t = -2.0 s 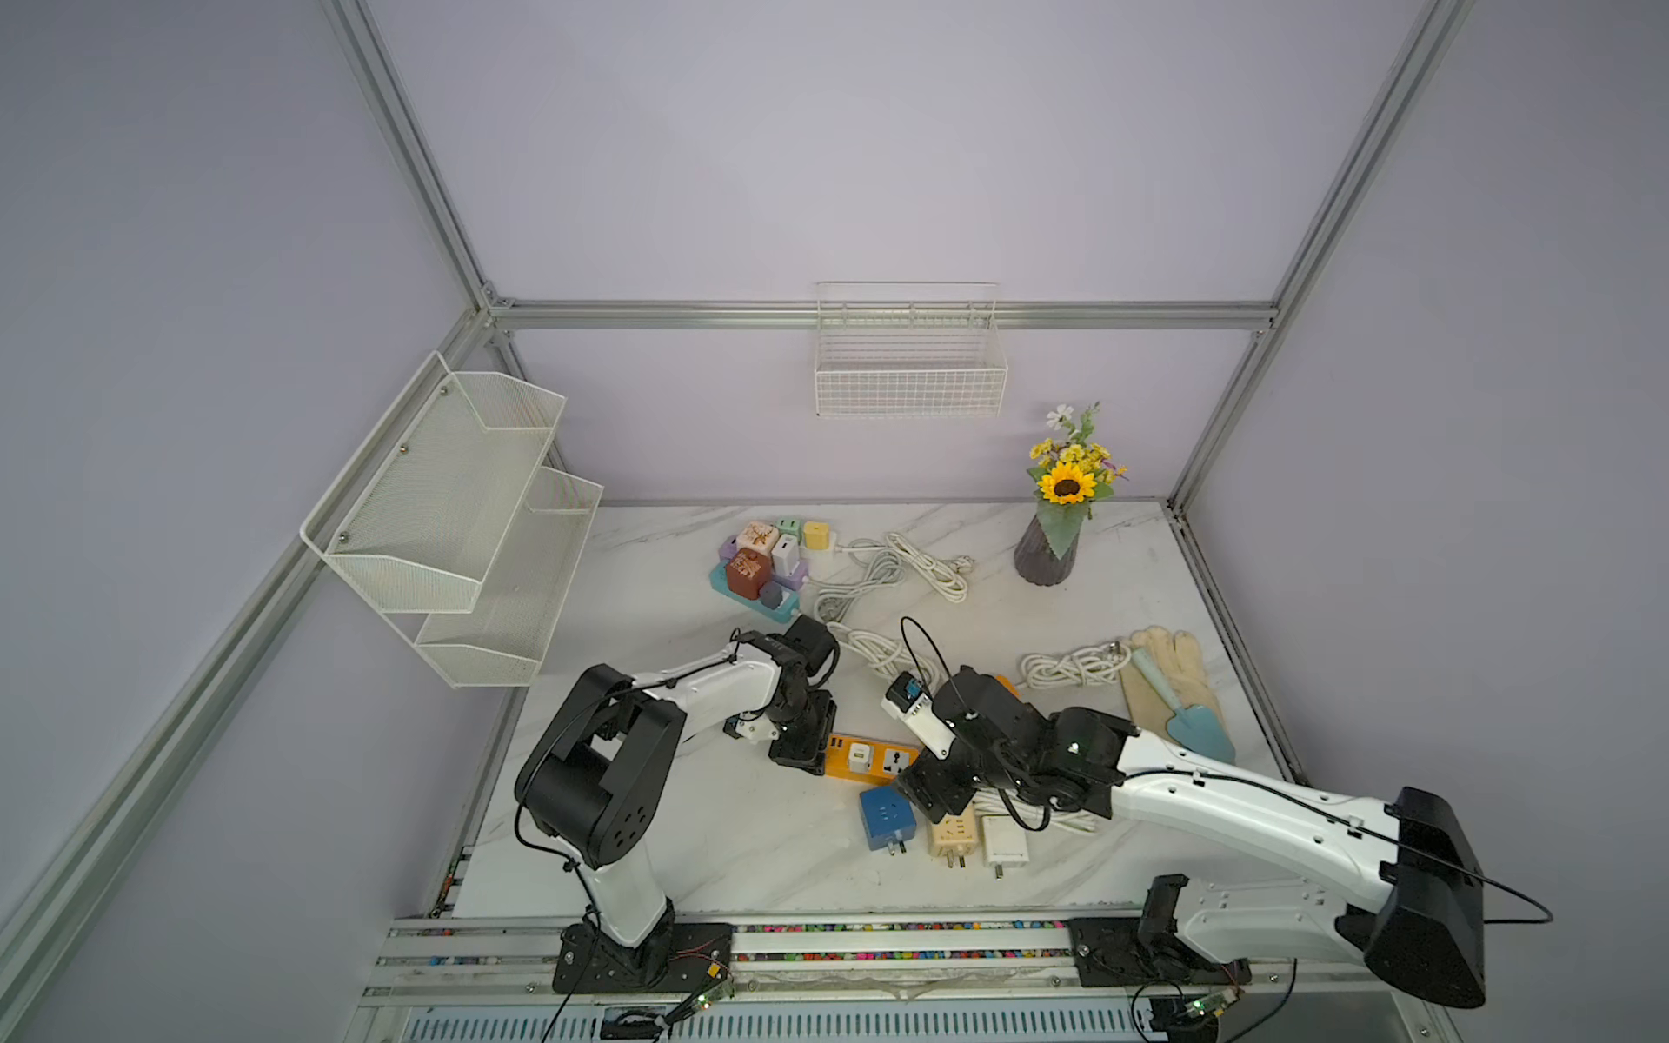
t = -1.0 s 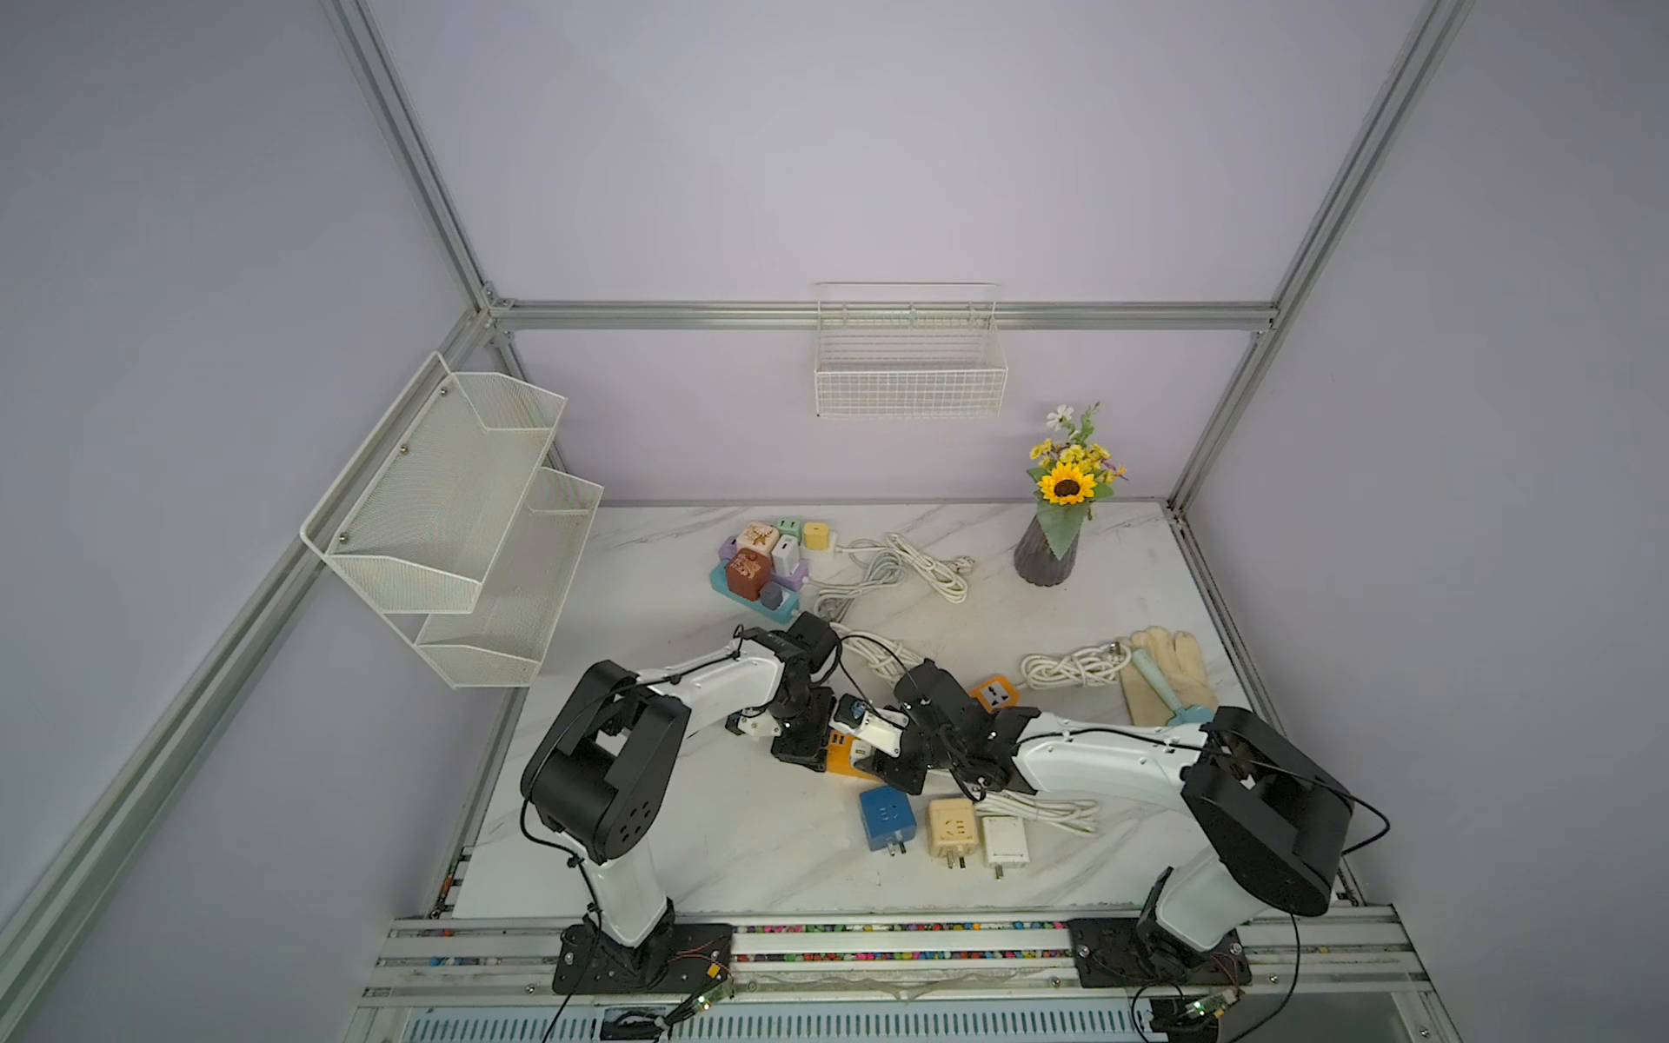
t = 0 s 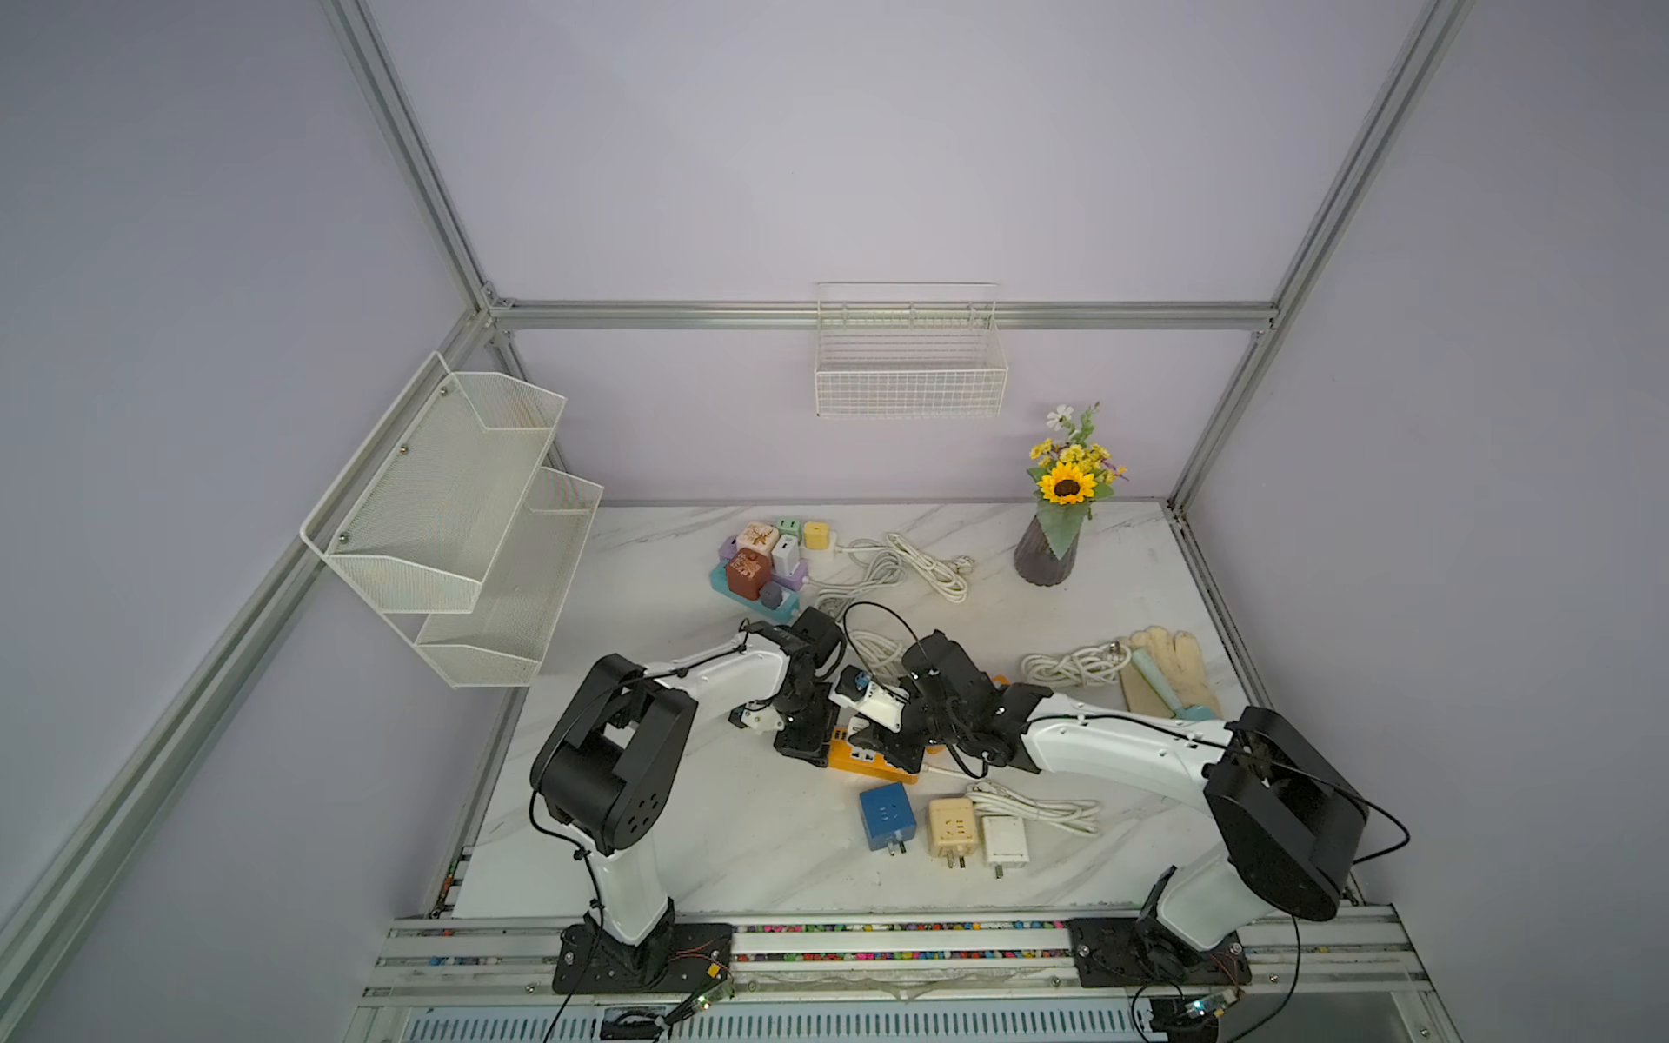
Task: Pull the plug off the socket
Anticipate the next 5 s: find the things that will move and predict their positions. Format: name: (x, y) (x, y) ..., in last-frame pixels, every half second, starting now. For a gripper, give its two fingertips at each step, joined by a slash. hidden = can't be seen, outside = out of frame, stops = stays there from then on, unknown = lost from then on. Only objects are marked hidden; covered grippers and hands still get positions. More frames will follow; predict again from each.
orange power strip: (881, 759) (873, 744) (869, 730) (866, 717) (866, 714) (864, 729) (873, 745) (892, 750) stops
small white charger plug: (858, 733) (832, 778) (814, 805) (799, 827) stops
robot's left gripper: (823, 763)/(831, 733) (822, 742)/(831, 712) (811, 721)/(821, 692) (810, 720)/(821, 691) (811, 720)/(821, 691) (818, 737)/(829, 707) (829, 756)/(839, 726) (857, 757)/(866, 727) (843, 766)/(863, 709) (749, 682)/(780, 628) (702, 646)/(744, 603)
robot's right gripper: (851, 742)/(856, 724) (834, 772)/(840, 756) (796, 835)/(803, 820) (791, 838)/(800, 821) (790, 835)/(811, 802) (865, 763)/(896, 736) (932, 772)/(964, 751) (948, 777)/(982, 759) (911, 702)/(948, 683) (853, 666)/(883, 644) (817, 646)/(847, 619)

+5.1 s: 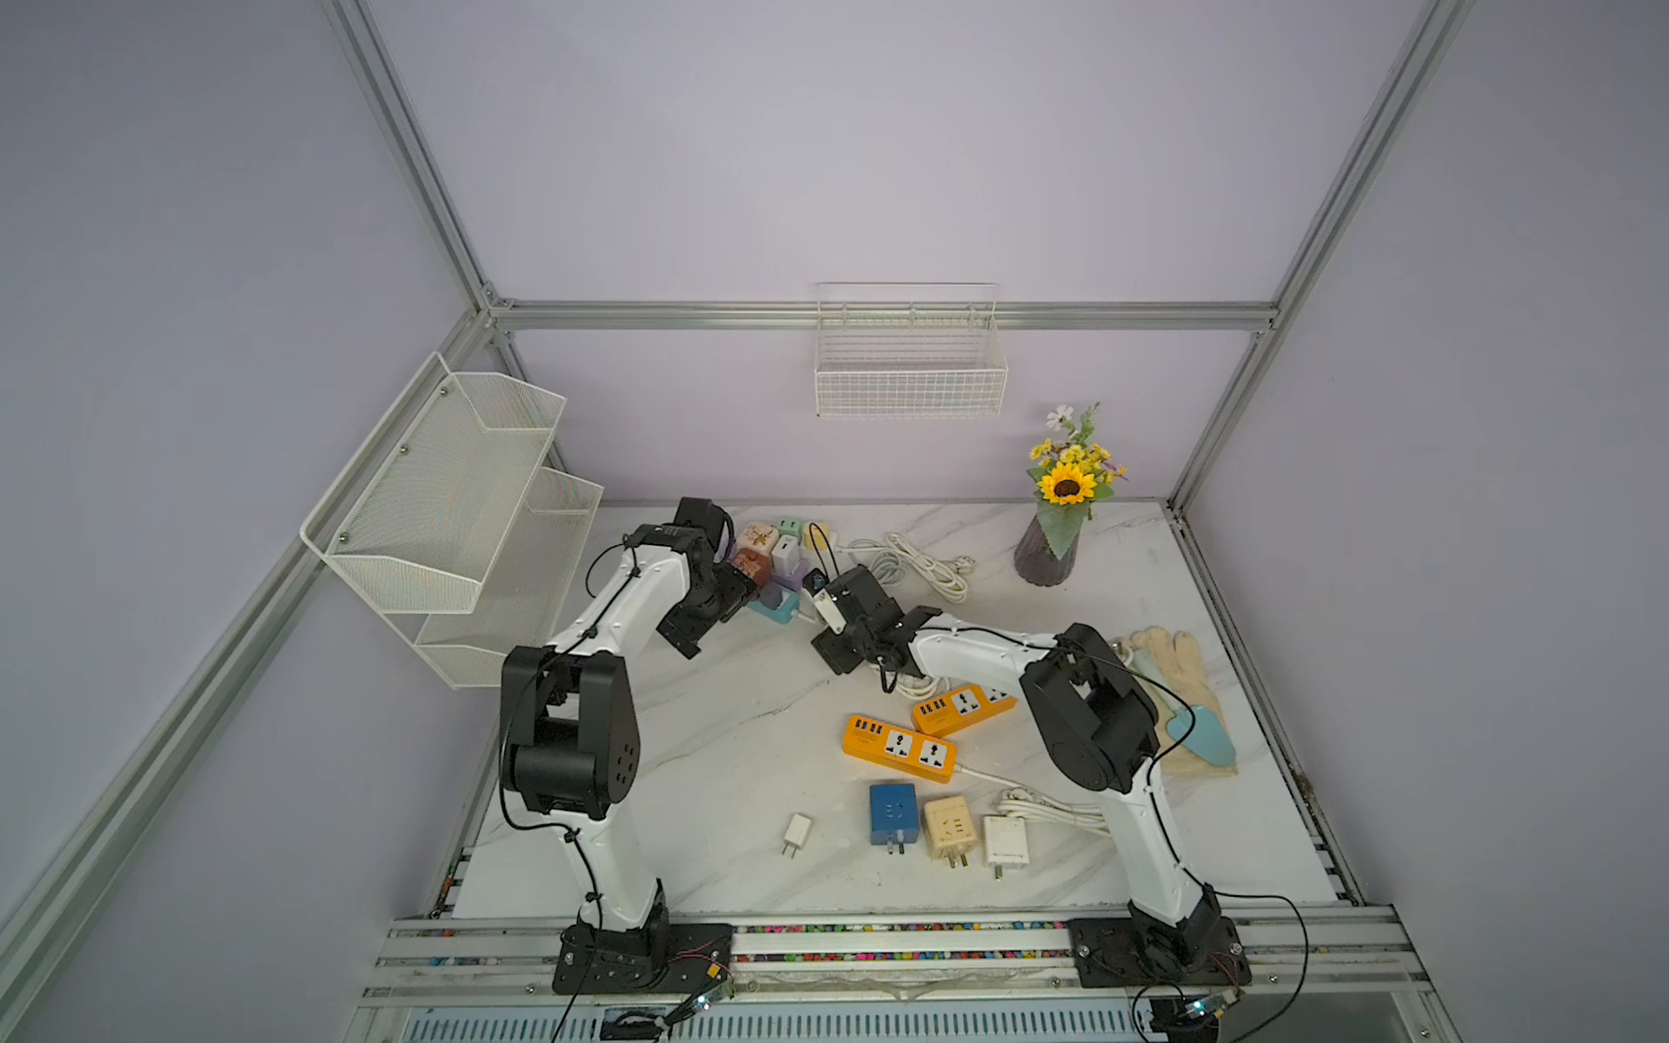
orange power strip: (968, 704) (968, 704) (972, 717) (992, 736) stops
teal power strip: (754, 595) (754, 595) (754, 608) (766, 629) (767, 632) (767, 633) (759, 647) (790, 691) (814, 707) stops
red-brown cube plug: (748, 571) (748, 571) (746, 586) (758, 606) (761, 612) (760, 615) (754, 628) (785, 678) (808, 694) stops
small gray charger plug: (772, 595) (772, 595) (768, 612) (781, 632) (785, 636) (787, 636) (785, 644) (819, 686) (842, 699) stops
bundled white cord: (892, 665) (892, 665) hidden hidden (944, 712) (944, 710) hidden hidden hidden (996, 670) hidden
robot's left gripper: (700, 646)/(742, 602) (693, 655)/(734, 611) (677, 659)/(718, 609) (697, 671)/(727, 617) (715, 637)/(738, 584) (731, 628)/(751, 581) (722, 652)/(732, 624) (750, 710)/(754, 680) (773, 733)/(774, 703) stops
robot's right gripper: (821, 644)/(851, 617) (831, 637)/(838, 629) (812, 661)/(814, 655) (838, 690)/(840, 682) (840, 688)/(842, 681) (841, 683)/(843, 676) (858, 647)/(860, 640) (901, 656)/(903, 649) (913, 646)/(918, 629) (892, 641)/(909, 609) (861, 704)/(866, 668)

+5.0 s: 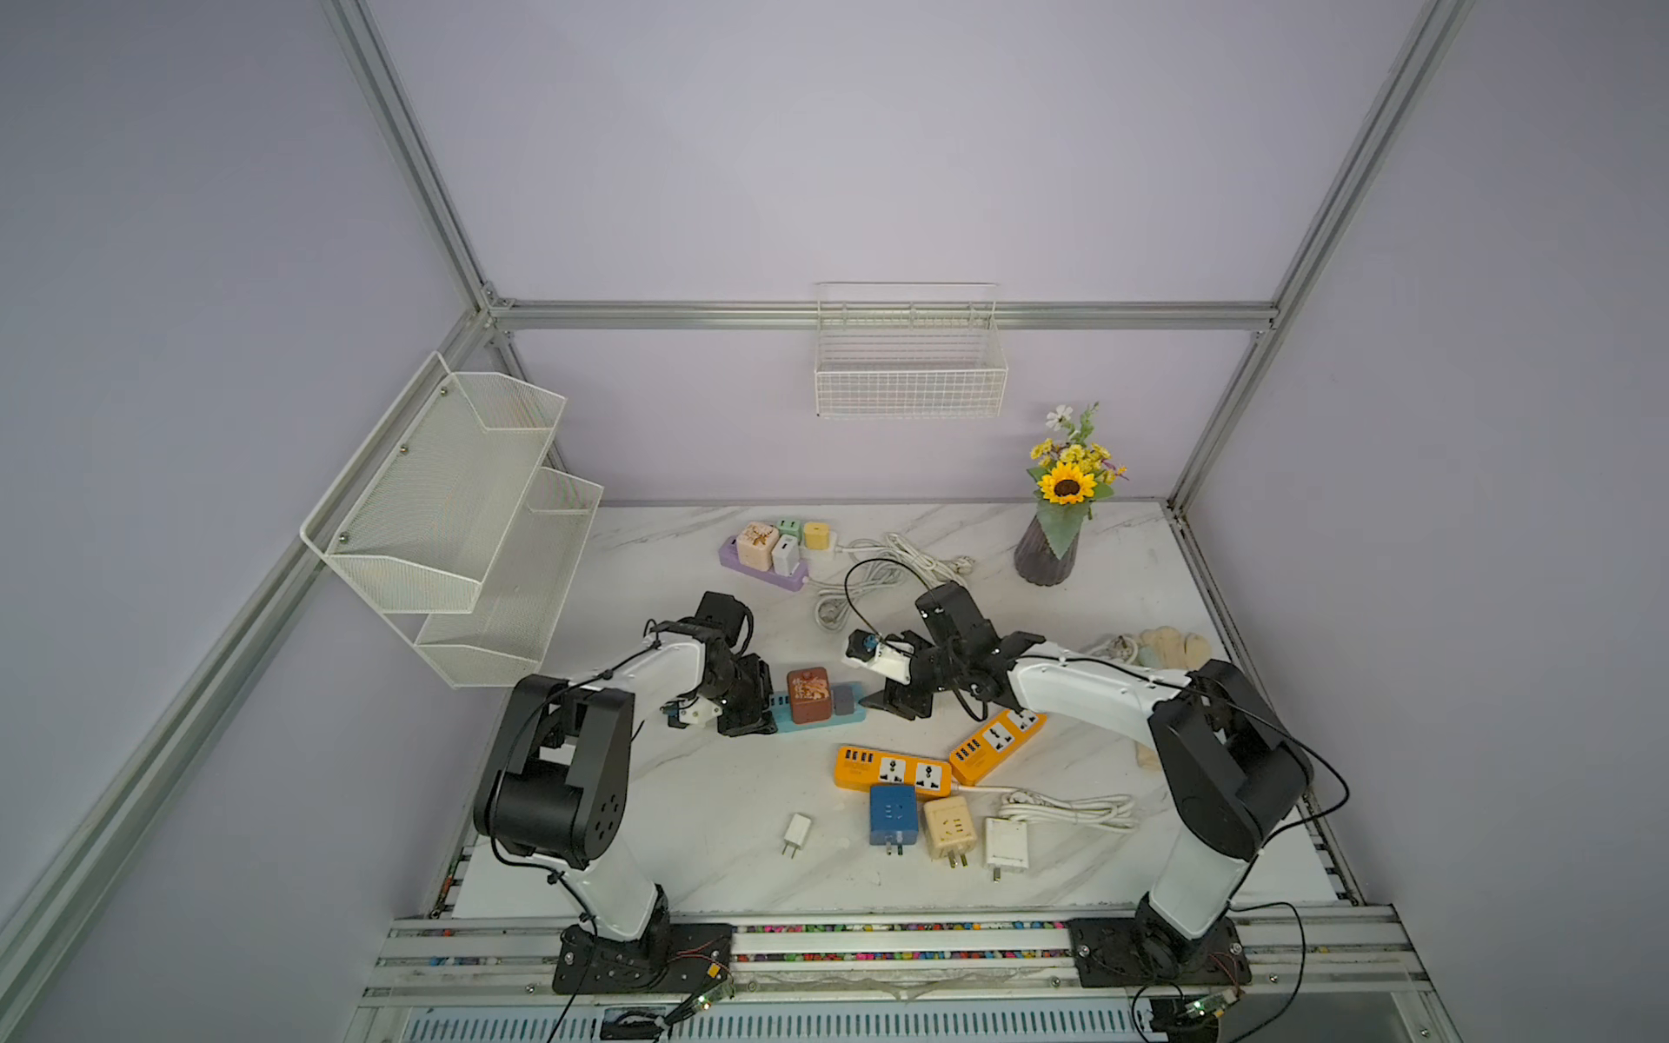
small gray charger plug: (842, 699) (842, 699) (845, 704) (843, 693) (838, 713) (829, 782) (830, 800) stops
robot's right gripper: (861, 704)/(866, 668) (840, 716)/(842, 689) (840, 717)/(841, 698) (839, 714)/(840, 696) (838, 699)/(840, 681) (829, 788)/(834, 768) (816, 817)/(829, 804) (833, 821)/(850, 808) (829, 823)/(855, 803) (842, 764)/(868, 727) (838, 727)/(847, 681)

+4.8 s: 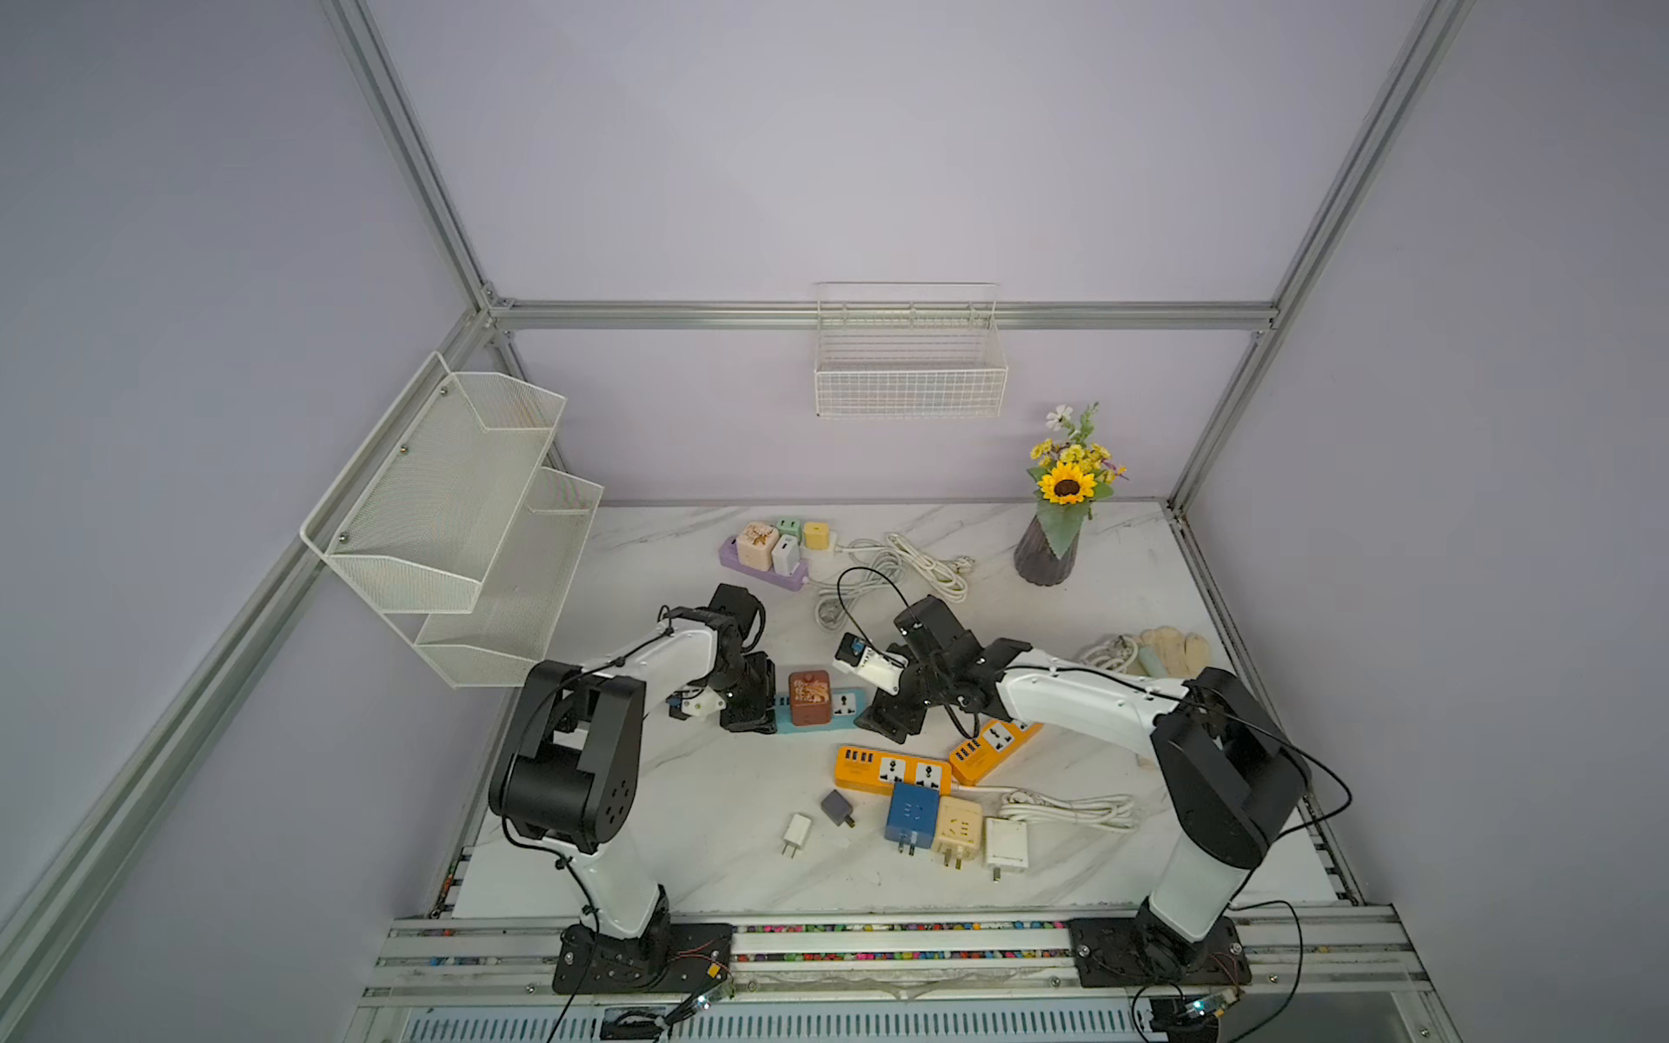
red-brown cube plug: (808, 696) (808, 696) (806, 696) (803, 686) (808, 683) (791, 754) (801, 774) (807, 784) (799, 776) stops
robot's right gripper: (857, 725)/(872, 680) (813, 715)/(819, 670) (802, 720)/(805, 684) (796, 711)/(801, 678) (797, 704)/(804, 672) (783, 772)/(805, 746) (781, 785)/(816, 771) (784, 788)/(822, 777) (779, 786)/(818, 776) (774, 775)/(823, 762) (879, 703)/(924, 705)

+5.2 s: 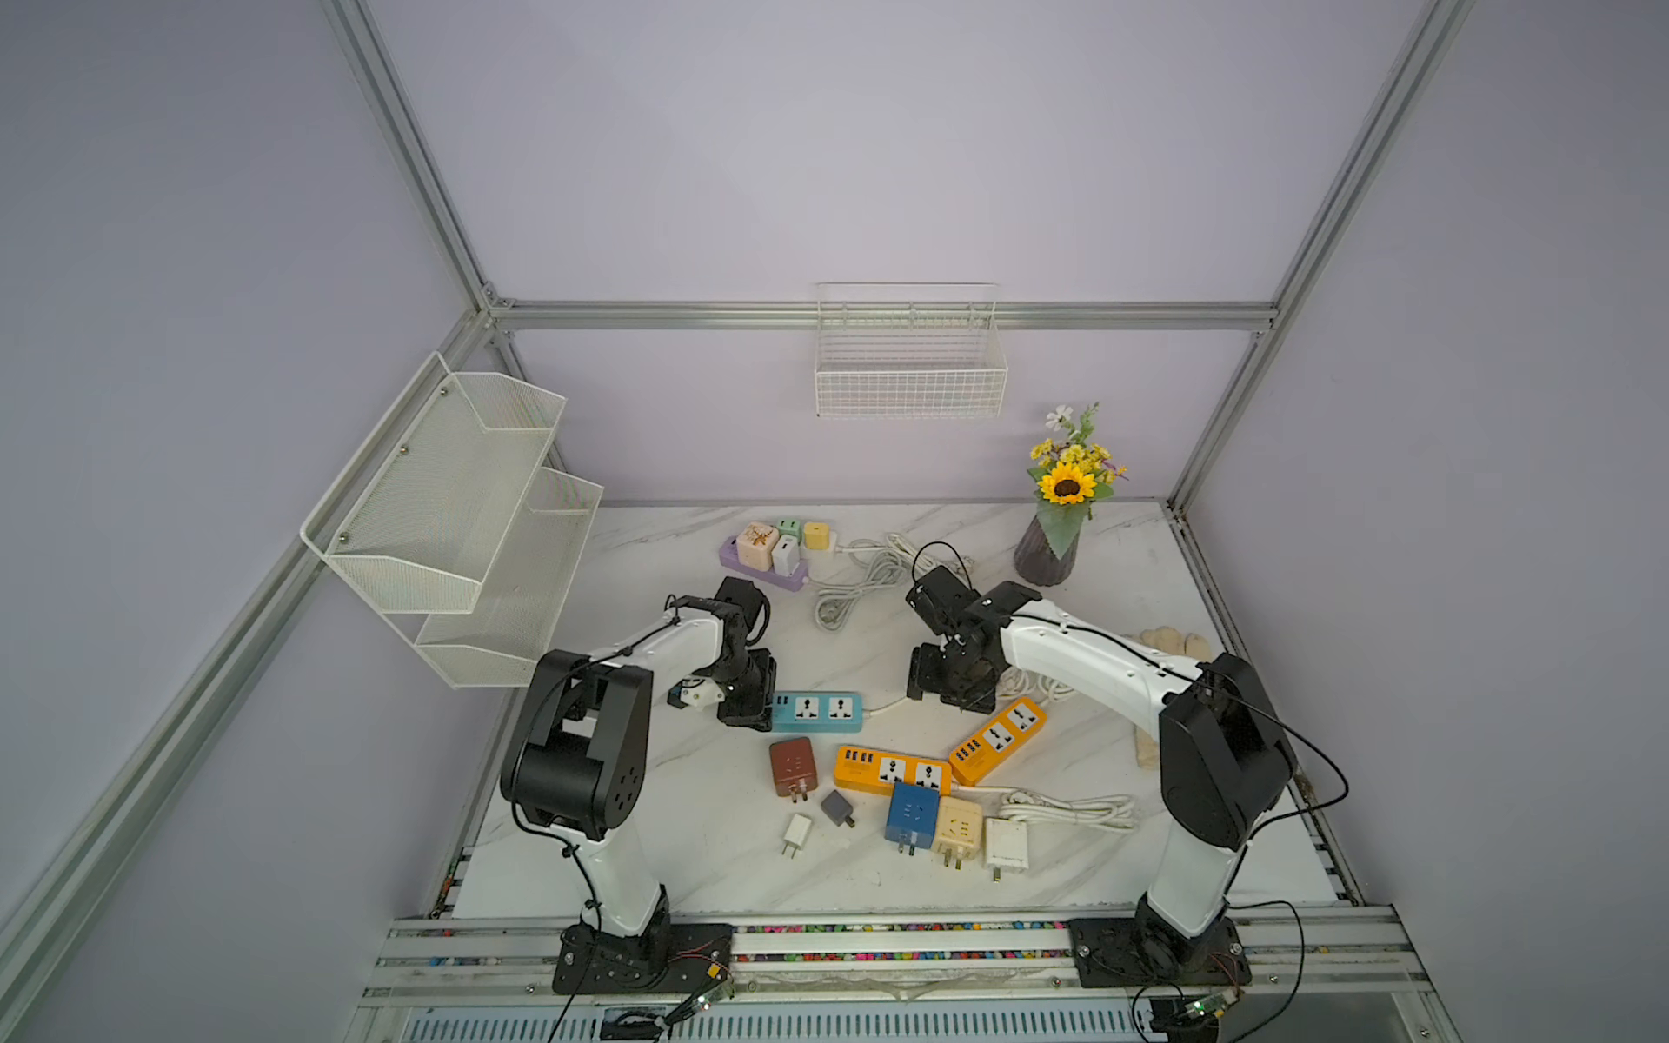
teal power strip: (811, 712) (811, 712) (827, 709) (863, 707) (863, 707) (863, 707) (863, 707) (863, 707) (866, 715) stops
purple power strip: (764, 563) (764, 563) (764, 563) (764, 563) (764, 563) (764, 563) (764, 563) (793, 586) (830, 612) (846, 618) (843, 623)
pink cube plug: (756, 545) (756, 545) (756, 545) (756, 545) (756, 545) (756, 545) (756, 545) (790, 568) (828, 594) (845, 600) (839, 605)
flat white charger plug: (785, 555) (785, 555) (785, 555) (785, 555) (785, 555) (785, 555) (785, 555) (816, 586) (855, 611) (874, 615) (869, 618)
bundled white cord: (981, 673) (968, 681) (976, 672) (1007, 649) hidden (1009, 631) stops
robot's left gripper: (766, 728)/(769, 698) (767, 728)/(770, 699) (759, 737)/(769, 682) (734, 638)/(749, 585) (711, 582)/(736, 536) (708, 570)/(739, 527) (706, 585)/(736, 537) (709, 617)/(726, 563) (779, 634)/(795, 582) (803, 625)/(819, 574) (814, 629)/(826, 593)
robot's right gripper: (913, 696)/(959, 706) (925, 664)/(963, 695) (954, 673)/(965, 684) (1003, 644)/(1020, 659) (927, 625)/(968, 638) (802, 619)/(847, 614) (817, 606)/(825, 605) (869, 642)/(874, 641) (919, 665)/(924, 664) (936, 662)/(941, 662) (936, 662)/(941, 661)

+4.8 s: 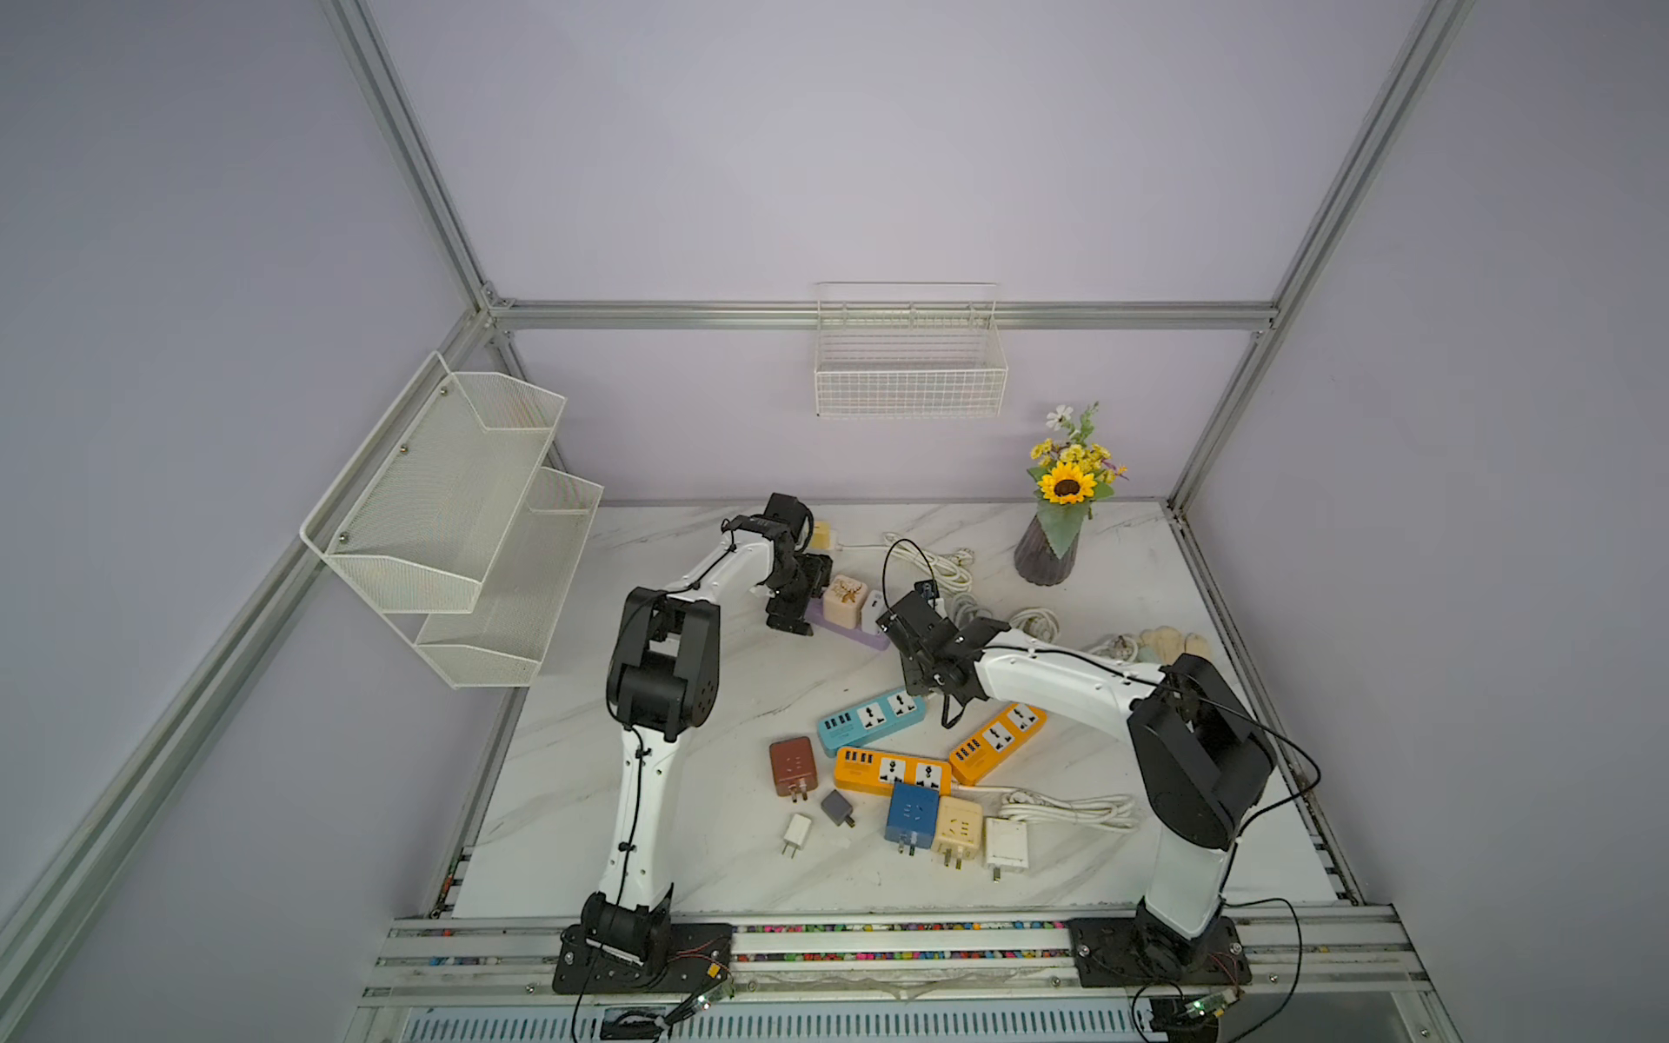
purple power strip: (848, 618) (834, 633) (790, 678) (771, 707) (760, 726) stops
pink cube plug: (845, 600) (828, 617) (782, 666) (761, 697) (750, 716) stops
flat white charger plug: (874, 615) (861, 624) (816, 661) (795, 688) (784, 706) (780, 712) (780, 713) (780, 714) (780, 714) (797, 718) (814, 742)
robot's left gripper: (811, 631)/(827, 585) (801, 639)/(808, 612) (749, 704)/(750, 674) (729, 743)/(728, 711) (720, 762)/(718, 729) stops
robot's right gripper: (936, 662)/(941, 661) (934, 660)/(938, 659) (904, 659)/(908, 657) (883, 674)/(913, 655) (836, 727)/(847, 684) (785, 733)/(788, 689) (777, 737)/(781, 696) (776, 739)/(778, 707) (776, 740)/(778, 708) (774, 711)/(777, 678) (805, 769)/(816, 735)

